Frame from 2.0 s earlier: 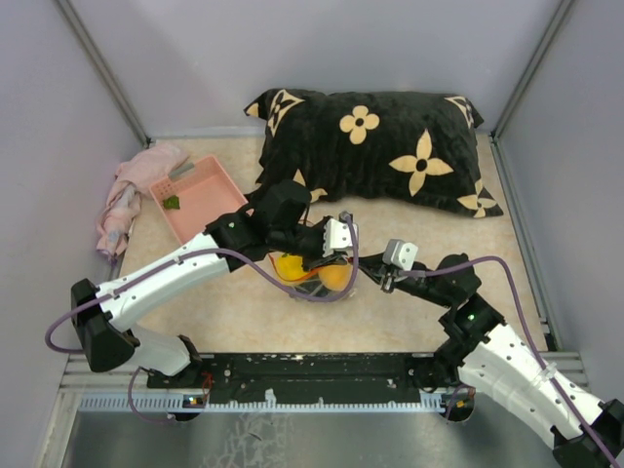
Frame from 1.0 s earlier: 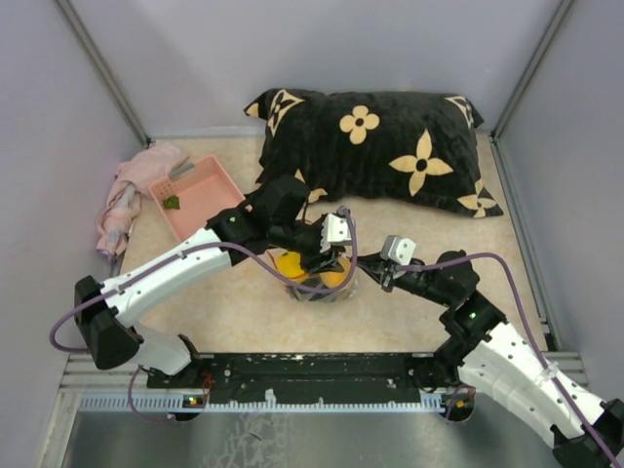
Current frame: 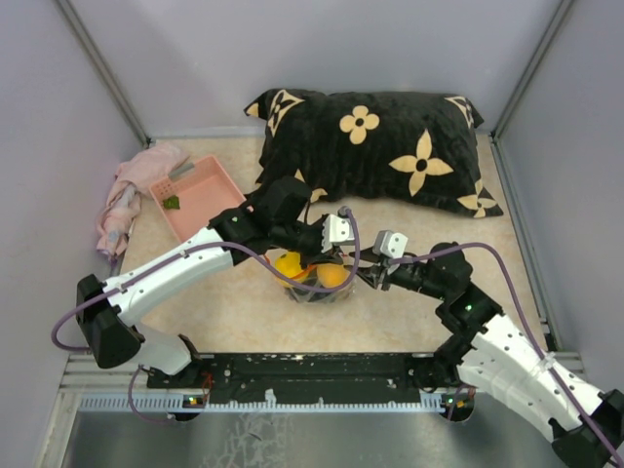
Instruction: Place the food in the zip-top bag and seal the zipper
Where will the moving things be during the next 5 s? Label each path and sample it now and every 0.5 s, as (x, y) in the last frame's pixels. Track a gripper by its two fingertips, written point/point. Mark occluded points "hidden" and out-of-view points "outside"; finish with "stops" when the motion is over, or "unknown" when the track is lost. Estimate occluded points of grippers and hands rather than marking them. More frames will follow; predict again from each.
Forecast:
robot's left gripper: (343, 260)/(343, 260) (342, 263)/(342, 263) (335, 257)/(335, 257) (339, 260)/(339, 260) (339, 261)/(339, 261) (339, 261)/(339, 261) (339, 261)/(339, 261) (338, 257)/(338, 257) (329, 258)/(329, 258) stops
robot's right gripper: (344, 264)/(348, 254) (343, 262)/(343, 261) (350, 259)/(351, 257) (338, 261)/(340, 253) (337, 260)/(338, 255) (338, 259)/(340, 251) (338, 256)/(339, 251) (343, 251)/(343, 250) (345, 257)/(347, 249) (333, 256)/(334, 250) (332, 256)/(333, 254)

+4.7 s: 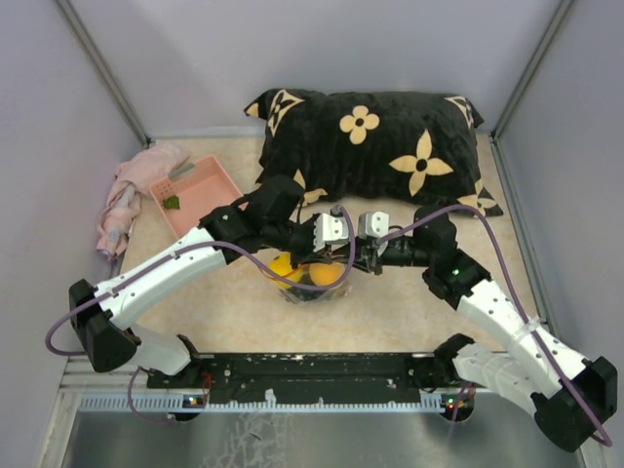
robot's right gripper: (332, 258)/(333, 253) (334, 252)/(334, 251) (342, 247)/(342, 245) (331, 256)/(332, 250) (338, 246)/(338, 245) (340, 247)/(342, 242) (330, 263)/(331, 253) (337, 247)/(337, 247) (335, 256)/(337, 246) (330, 258)/(330, 250) (327, 255)/(327, 250)

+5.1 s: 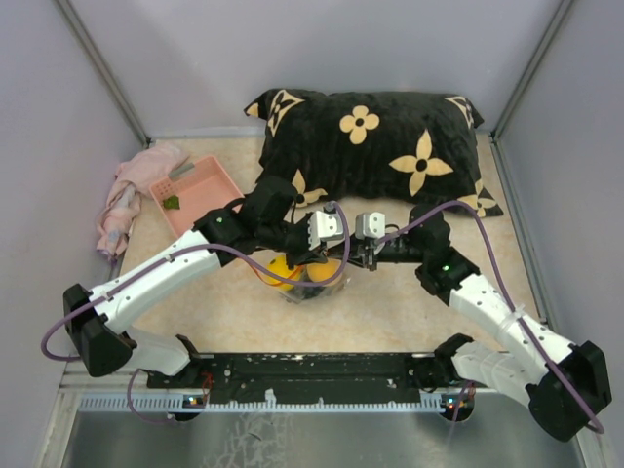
clear zip-top bag of fruit: (306, 273) (306, 273) (305, 272) (307, 269) (306, 266) (299, 268) (298, 270) (304, 271) (319, 265) (342, 253) (347, 251)
robot's left gripper: (327, 258)/(327, 260) (327, 251)/(328, 261) (329, 249)/(330, 256) (330, 249)/(330, 249) (319, 245)/(319, 245) (306, 248)/(306, 248) (312, 251)/(312, 251) (314, 250)/(314, 250) (308, 249)/(308, 249) stops
robot's right gripper: (327, 254)/(327, 250) (329, 250)/(329, 249) (331, 249)/(331, 248) (339, 241)/(339, 241) (357, 227)/(357, 227) (355, 235)/(360, 225) (323, 255)/(322, 238) (324, 244)/(324, 243) (347, 230)/(347, 229) (381, 214)/(382, 213) (393, 213)/(393, 212)

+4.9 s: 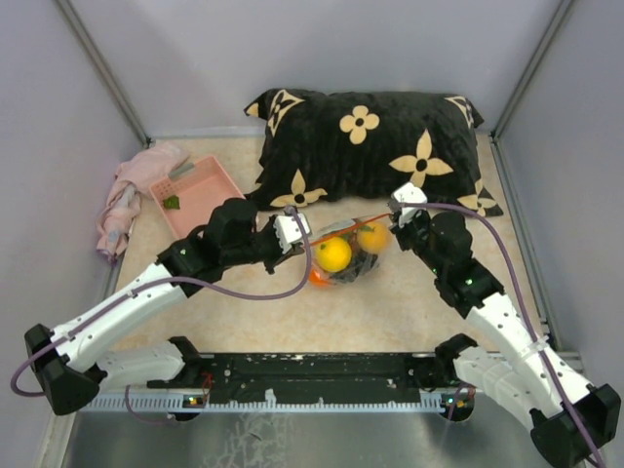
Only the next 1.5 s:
clear zip-top bag of fruit: (347, 251) (345, 253) (364, 285) (377, 317)
robot's left gripper: (303, 249)/(303, 249) (288, 219)/(304, 233) (202, 213)/(239, 221) (172, 226)/(211, 226)
robot's right gripper: (393, 213)/(393, 213) (397, 205)/(427, 198) (448, 214)/(482, 219) (457, 224)/(490, 232)

